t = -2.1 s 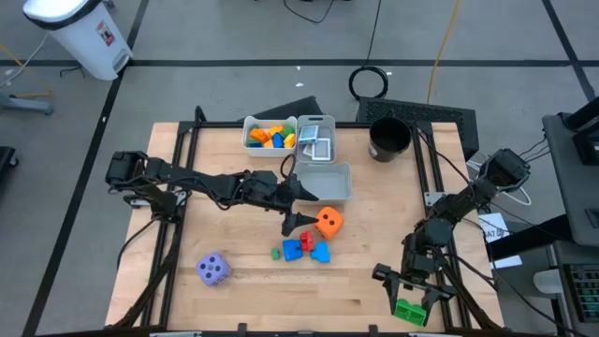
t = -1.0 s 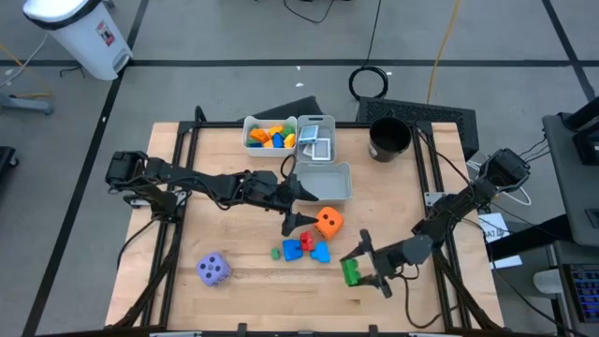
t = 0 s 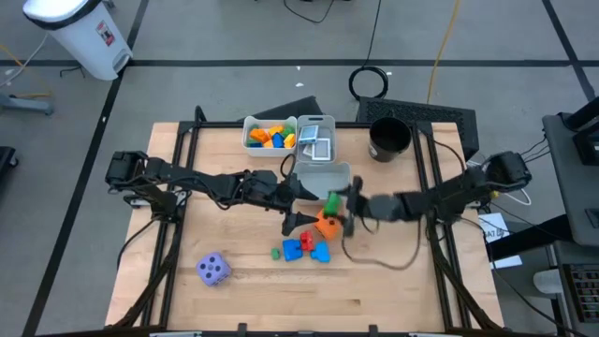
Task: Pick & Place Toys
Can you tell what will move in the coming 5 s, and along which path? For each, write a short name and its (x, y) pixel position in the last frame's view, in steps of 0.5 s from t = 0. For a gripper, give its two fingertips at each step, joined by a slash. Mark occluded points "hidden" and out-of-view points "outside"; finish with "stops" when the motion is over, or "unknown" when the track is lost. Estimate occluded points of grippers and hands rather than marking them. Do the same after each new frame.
large green block: (332, 204) (329, 184) (304, 162) (294, 148) (289, 140) (289, 140) (288, 140) (288, 139) stops
robot's left gripper: (319, 199)/(319, 219) (319, 198)/(319, 218) (316, 195)/(312, 217) (308, 200)/(304, 224) (308, 199)/(304, 224) (308, 203)/(304, 227) (307, 169)/(317, 185) (289, 144)/(303, 153) (284, 137)/(299, 146) (280, 142)/(295, 150) (296, 207)/(302, 225)
robot's right gripper: (324, 212)/(327, 196) (321, 189)/(325, 175) (297, 169)/(301, 156) (277, 142)/(283, 130) (284, 148)/(291, 131) (325, 193)/(328, 172) (345, 208)/(346, 187) stops

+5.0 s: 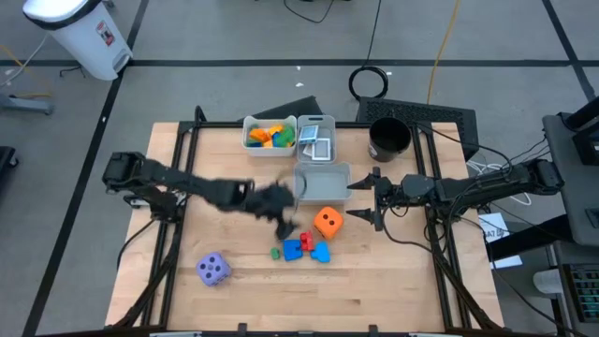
small green block: (275, 254) (275, 255) (276, 256) hidden hidden hidden hidden hidden (250, 146) hidden (249, 144)
robot's left gripper: (296, 207)/(302, 225) (273, 242)/(276, 265) (278, 243)/(281, 264) (277, 245)/(280, 263) (277, 239)/(279, 247) (257, 146)/(263, 151) (247, 135)/(254, 138) (248, 138)/(262, 145) (248, 128)/(266, 135) (279, 189)/(286, 209) (295, 251)/(296, 274)

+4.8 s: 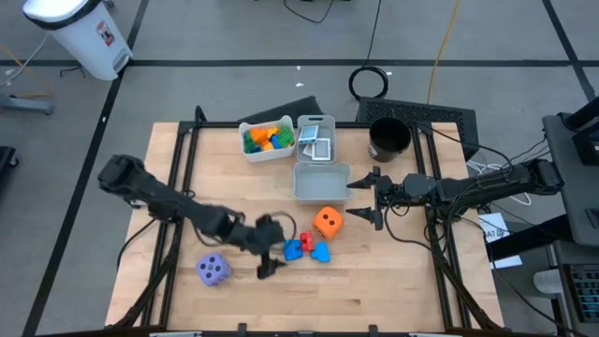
dark blue block: (292, 250) (292, 250) (292, 250) (293, 249) (290, 238) (274, 186) (258, 134) (261, 143) (262, 148) (259, 148) hidden
robot's left gripper: (286, 240)/(289, 263) (295, 243)/(298, 265) (291, 233)/(295, 255) (290, 240)/(294, 261) (292, 238)/(295, 255) (269, 168)/(279, 183) (247, 130)/(262, 138) (249, 139)/(263, 146) (251, 135)/(265, 144) (251, 129)/(269, 140) (284, 159)/(294, 177)

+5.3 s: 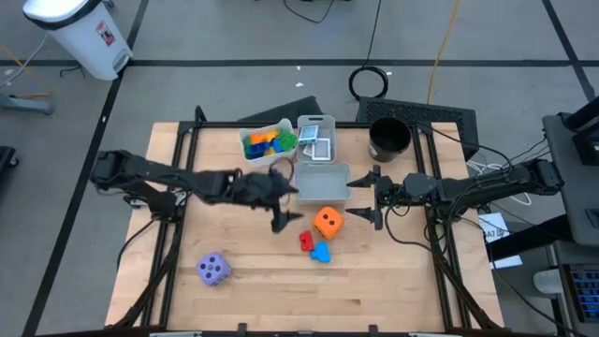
red block: (306, 241) (306, 241) (303, 243) (289, 244) (289, 246) (292, 243) (295, 240) (297, 238) (297, 240) (294, 237) (269, 173)
robot's left gripper: (299, 191)/(304, 213) (307, 225)/(310, 248) (310, 234)/(313, 257) (290, 222)/(293, 246) (294, 231)/(290, 254) (294, 236)/(294, 248) (296, 222)/(296, 222) (301, 226)/(301, 238) (299, 227)/(299, 247) (298, 230)/(298, 239) (282, 163)/(289, 174)

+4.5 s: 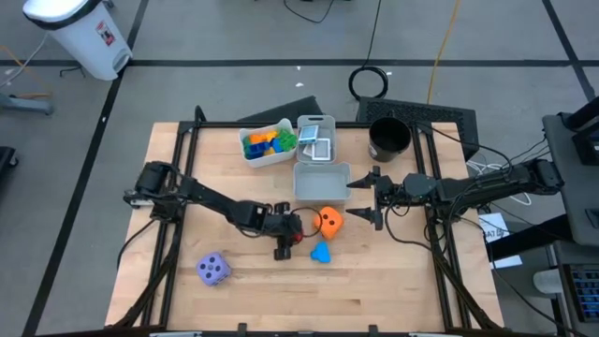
large green block: (286, 140) (286, 140) (286, 140) (287, 140) (291, 138) (297, 140) (305, 149) (305, 152) stops
red block: (294, 237) (269, 173) (252, 125) (261, 137) hidden hidden hidden (249, 140) stops
robot's left gripper: (298, 230)/(298, 239) (282, 163)/(289, 174) (244, 118)/(254, 122) (247, 131)/(256, 134) (248, 136)/(261, 142) (251, 133)/(265, 141) (261, 139)/(274, 149) (288, 150)/(298, 166) stops
robot's right gripper: (346, 207)/(347, 185) (346, 207)/(347, 185) (346, 207)/(347, 185) (346, 207)/(347, 185) (346, 207)/(347, 185) (346, 207)/(347, 185) (346, 207)/(347, 186) (337, 186)/(343, 168) (306, 158)/(313, 147) (302, 158)/(310, 152) (301, 156)/(307, 150)

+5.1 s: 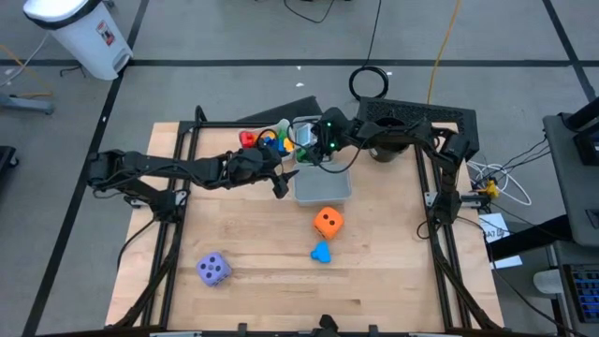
large green block: (303, 154) (301, 155) (298, 157) (295, 158) (294, 159) (294, 160) (289, 163) stops
red block: (247, 139) (245, 139) (241, 139) (239, 138) (239, 138) (239, 138) (232, 138) stops
white bin of blocks: (268, 144) (266, 144) (261, 143) (258, 143) (258, 143) (258, 143) (252, 144) stops
robot's right gripper: (301, 156)/(306, 150) (299, 157)/(304, 151) (299, 158)/(303, 154) (299, 158)/(299, 158) (296, 140)/(296, 140) (295, 156)/(298, 151) (291, 166)/(293, 162) (294, 166)/(294, 165) (289, 162)/(289, 162) (287, 164)/(288, 160) (286, 168)/(288, 163)

